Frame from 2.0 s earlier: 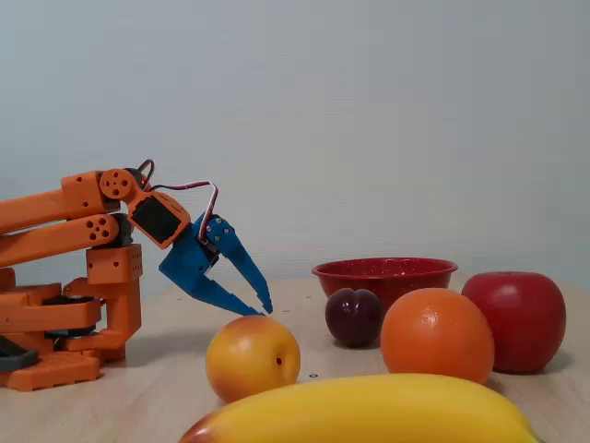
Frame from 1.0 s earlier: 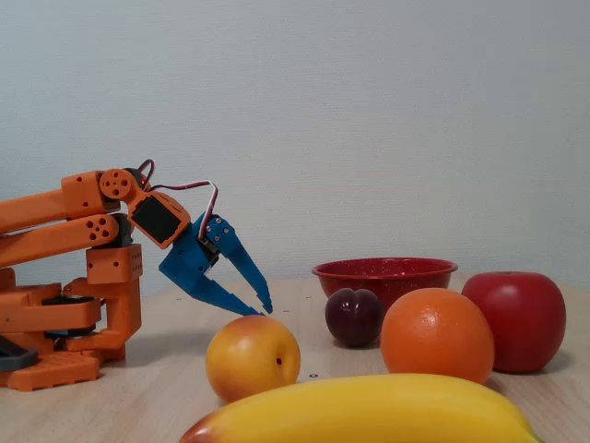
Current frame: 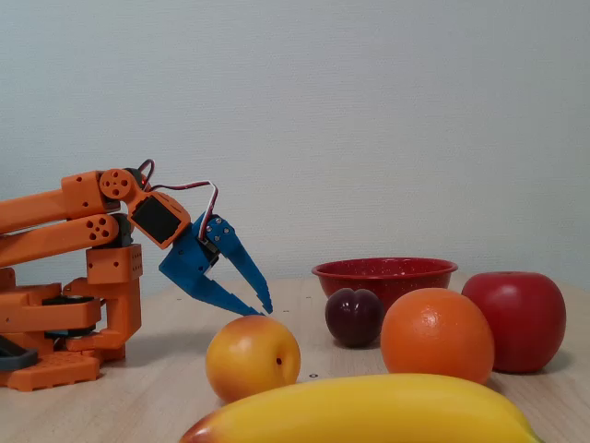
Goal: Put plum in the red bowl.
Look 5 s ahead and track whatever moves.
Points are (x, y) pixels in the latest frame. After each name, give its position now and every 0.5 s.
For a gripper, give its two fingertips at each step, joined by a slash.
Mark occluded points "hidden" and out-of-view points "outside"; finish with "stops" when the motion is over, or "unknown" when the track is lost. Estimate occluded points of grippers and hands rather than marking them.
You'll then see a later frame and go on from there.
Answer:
gripper: (255, 355)/(255, 355) (255, 355)/(255, 355) (255, 355)/(255, 355) (258, 349)/(258, 349) (260, 325)/(260, 325) (273, 289)/(273, 289) (299, 271)/(299, 271) (324, 259)/(324, 259) (315, 269)/(345, 262) (310, 257)/(373, 250) (311, 269)/(386, 269)

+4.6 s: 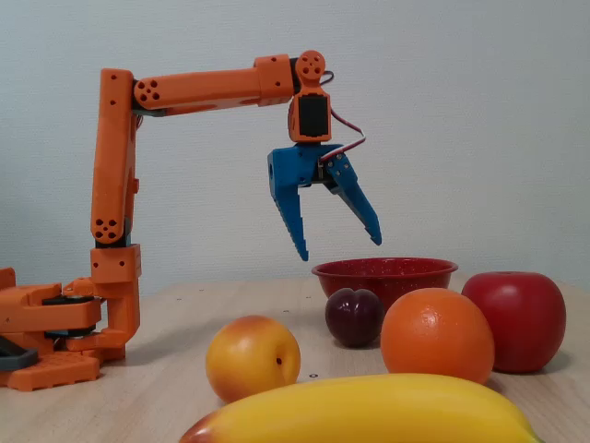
dark purple plum: (354, 317) (354, 317) (354, 317) (354, 317) (354, 317) (355, 318) (357, 318) (360, 318) (371, 319) stops
gripper: (307, 260)/(373, 255) (310, 275)/(386, 277) (307, 292)/(385, 301) (309, 304)/(386, 316) (313, 318)/(390, 331) (317, 330)/(394, 342) (323, 331)/(400, 341) (326, 332)/(403, 340) (326, 332)/(403, 340) (336, 333)/(412, 337) (340, 339)/(421, 343)

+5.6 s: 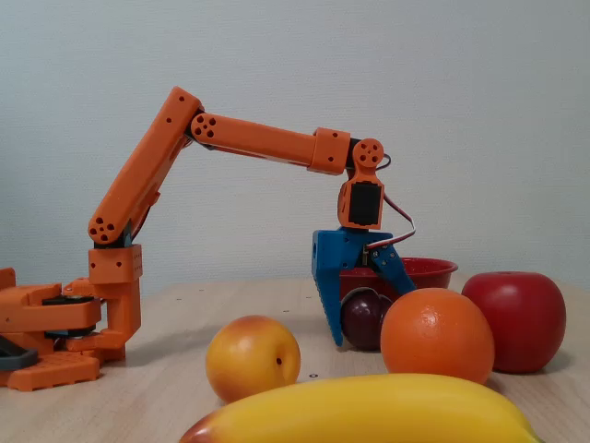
dark purple plum: (370, 319) (370, 319) (371, 319) (372, 319) (374, 319) (375, 318) (376, 318) (370, 318) (364, 288) (362, 240) (356, 221)
gripper: (340, 339)/(419, 343) (340, 339)/(419, 343) (342, 340)/(420, 344) (342, 340)/(420, 343) (341, 342)/(413, 345) (344, 344)/(407, 346) (345, 344)/(404, 345) (341, 341)/(399, 342) (341, 291)/(399, 286) (340, 267)/(397, 257) (338, 246)/(389, 231)

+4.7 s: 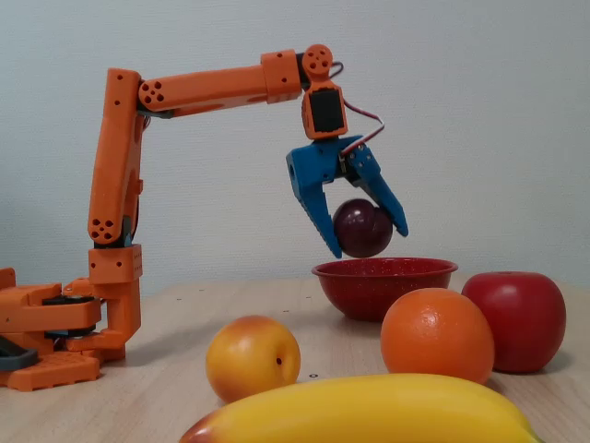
dark purple plum: (362, 228) (351, 217) (348, 178) (372, 221) (370, 244) (375, 271) (373, 286) (366, 290) (378, 289) (390, 288) (378, 289)
gripper: (341, 258)/(398, 246) (334, 244)/(383, 230) (338, 207)/(376, 184) (362, 247)/(397, 226) (360, 275)/(390, 256) (354, 280)/(385, 263) (357, 281)/(386, 265) (373, 240)/(386, 231) (372, 215)/(372, 215) (333, 199)/(333, 198) (255, 209)/(255, 209)

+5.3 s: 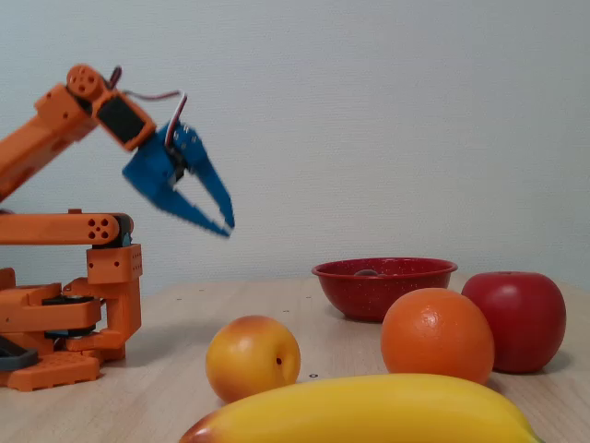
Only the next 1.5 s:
dark purple plum: (368, 290) (383, 289) (381, 289) (378, 289)
gripper: (229, 247)/(230, 247) (227, 304)/(227, 304) (266, 329)/(266, 329) (266, 345)/(266, 345)

